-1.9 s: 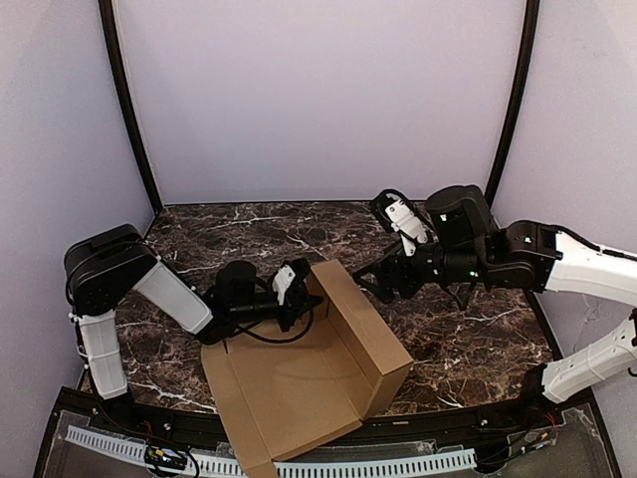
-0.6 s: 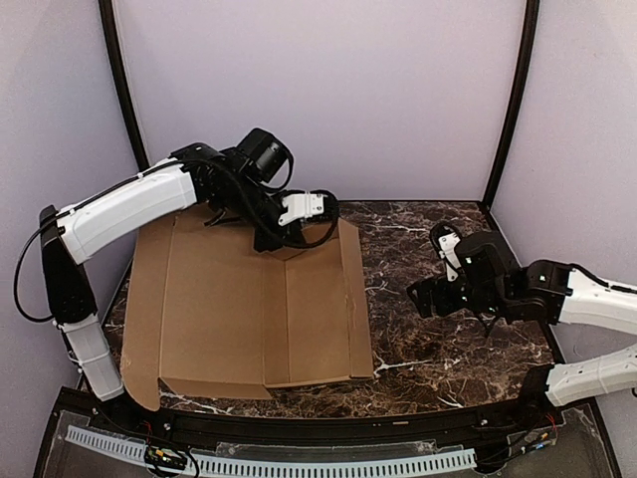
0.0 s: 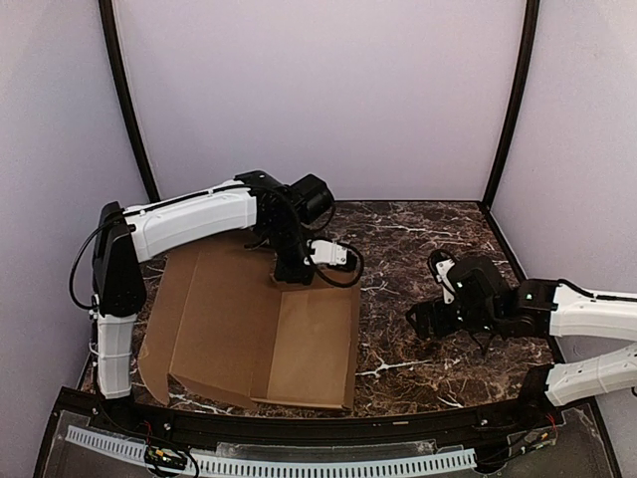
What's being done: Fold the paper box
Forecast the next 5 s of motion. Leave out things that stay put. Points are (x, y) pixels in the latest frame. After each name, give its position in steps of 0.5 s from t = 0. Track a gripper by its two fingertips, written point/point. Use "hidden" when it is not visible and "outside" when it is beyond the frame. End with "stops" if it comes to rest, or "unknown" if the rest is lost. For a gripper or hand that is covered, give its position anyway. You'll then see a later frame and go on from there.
brown cardboard box: (263, 324) (287, 323) (287, 323) (287, 323) (287, 323) (287, 323) (286, 323) (279, 317) (289, 292) (301, 275) (307, 270)
robot's left gripper: (307, 279)/(306, 284) (315, 267)/(313, 289) (346, 223)/(348, 256) (264, 140)/(301, 172) (188, 218)/(226, 227) (175, 257)/(206, 262) (163, 276)/(192, 278) (162, 282)/(191, 284) (165, 287)/(195, 290) (186, 277)/(219, 284) (191, 267)/(224, 273)
robot's right gripper: (408, 315)/(445, 302) (409, 313)/(445, 301) (402, 302)/(437, 286) (368, 272)/(396, 253) (328, 265)/(347, 249) (312, 278)/(325, 267) (297, 298)/(305, 290) (309, 301)/(311, 298) (342, 294)/(343, 294) (357, 292)/(358, 292) (360, 292)/(363, 292)

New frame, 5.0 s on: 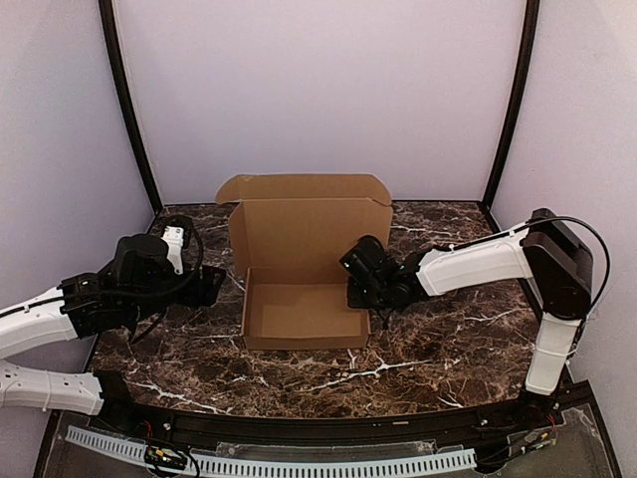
robot's left gripper: (191, 267)/(224, 273) (195, 273)/(227, 279) (196, 271)/(217, 274) (211, 250)/(211, 250) (218, 241)/(224, 241) (215, 235)/(229, 235) (215, 239)/(231, 240) (221, 232)/(236, 233) (223, 229)/(239, 229) (231, 218)/(241, 219) (240, 219)/(241, 219)
robot's right gripper: (360, 292)/(363, 292) (352, 292)/(370, 292) (367, 271)/(393, 268) (418, 236)/(418, 236) (399, 220)/(410, 214) (386, 212)/(395, 202) (379, 222)/(384, 216) (381, 217)/(381, 217) (385, 222)/(385, 222) stops

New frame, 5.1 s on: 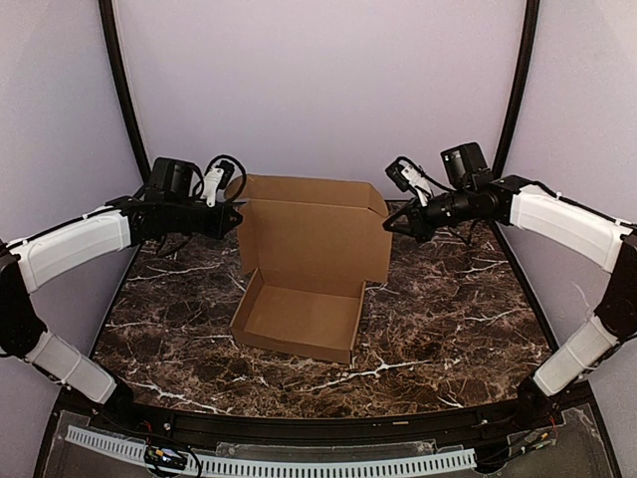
brown cardboard box: (306, 274) (306, 277) (306, 280) (305, 286) (303, 296) (302, 310) (300, 320) (298, 324) stops
robot's left gripper: (241, 220)/(241, 220) (236, 229)/(236, 229) (236, 242)/(236, 242) (237, 249)/(237, 249) (241, 266)/(241, 266) (238, 302)/(238, 302) (237, 327)/(238, 327) stops
robot's right gripper: (384, 227)/(384, 226) (375, 228)/(375, 228) (367, 233)/(368, 233) (366, 244)/(366, 244) (363, 258)/(364, 258) (363, 290)/(363, 290) (362, 323)/(369, 323) (349, 342)/(378, 338) (352, 375)/(389, 357) (400, 342)/(432, 316) (338, 274)/(376, 249)

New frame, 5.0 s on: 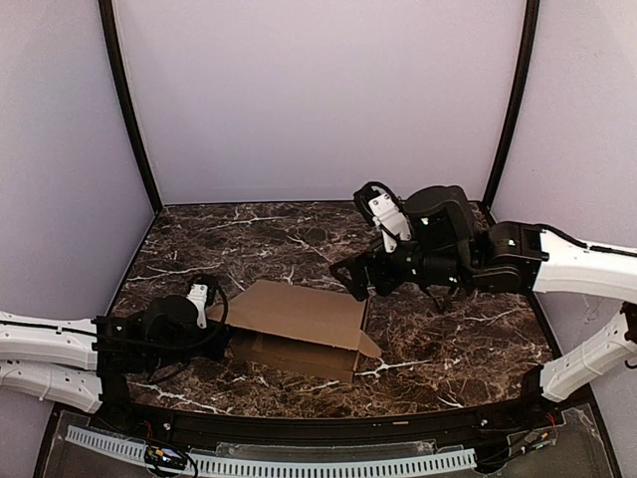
brown cardboard box: (297, 328) (298, 328) (298, 330) (295, 336) (305, 339) (315, 341) (320, 342) (321, 342) (309, 339) (296, 338) (297, 342)
robot's left gripper: (235, 327)/(235, 327) (236, 330)/(236, 330) (227, 336)/(242, 339) (217, 355)/(228, 361) (211, 312)/(230, 321) (231, 288)/(253, 294) (259, 301)/(281, 304) (272, 314)/(286, 313) (252, 333)/(264, 330) (232, 342)/(243, 339) (219, 320)/(235, 316)
robot's right gripper: (331, 271)/(370, 246) (277, 291)/(313, 275) (280, 314)/(316, 301) (278, 322)/(314, 310) (294, 327)/(331, 312) (344, 315)/(382, 300) (388, 346)/(428, 342) (365, 339)/(399, 346) (348, 330)/(375, 337) (341, 311)/(349, 313) (344, 309)/(345, 309)

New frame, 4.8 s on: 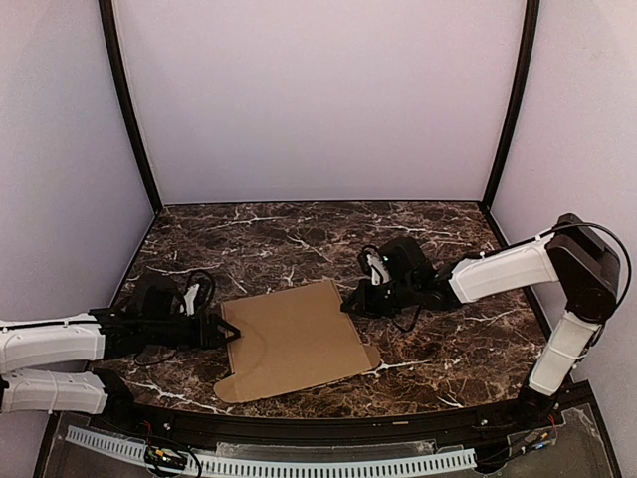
brown cardboard box: (294, 341) (303, 345) (306, 340) (306, 336) (303, 334) (303, 333) (302, 331) (299, 325) (295, 307) stops
robot's left gripper: (225, 336)/(238, 333) (208, 308)/(231, 304) (214, 324)/(235, 314) (227, 331)/(238, 312) (235, 330)/(241, 312) (238, 327)/(241, 313) (238, 330)/(240, 314) (238, 339)/(238, 317) (233, 326)/(229, 301) stops
robot's right gripper: (344, 309)/(345, 309) (354, 310)/(354, 310) (364, 305)/(365, 305) (363, 300)/(363, 300) (360, 296)/(360, 296) (358, 292)/(359, 292) (365, 284)/(381, 283) (366, 312)/(377, 263) (338, 364)/(330, 307) (318, 347)/(306, 298) (315, 330)/(306, 298)

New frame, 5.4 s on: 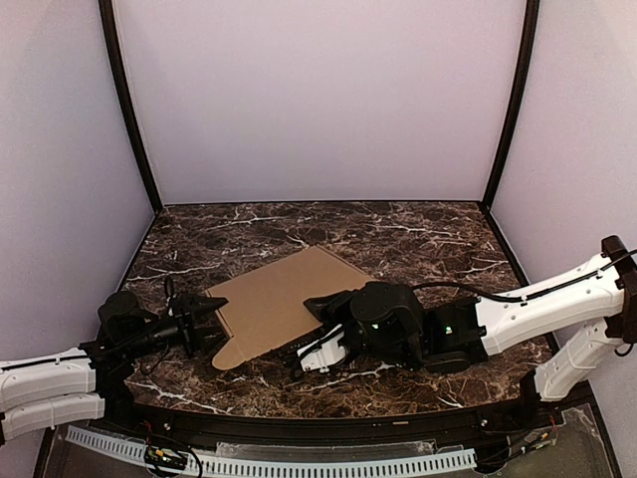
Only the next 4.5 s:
brown cardboard box: (292, 306) (292, 308) (294, 311) (294, 311) (297, 310) (304, 302) (317, 307) (324, 318) stops
robot's left gripper: (231, 327)/(226, 302) (232, 329)/(227, 304) (232, 330)/(228, 305) (232, 329)/(227, 305) (231, 331)/(227, 305) (231, 329)/(226, 291) (212, 290)/(224, 266) (193, 294)/(215, 284) (202, 293)/(223, 284) (207, 287)/(227, 278)
robot's right gripper: (312, 323)/(307, 303) (316, 338)/(304, 291) (312, 340)/(300, 296) (309, 333)/(300, 304) (309, 333)/(301, 305) (329, 327)/(321, 298) (329, 303)/(323, 271) (330, 326)/(325, 300) (326, 336)/(322, 301) (324, 329)/(321, 289)

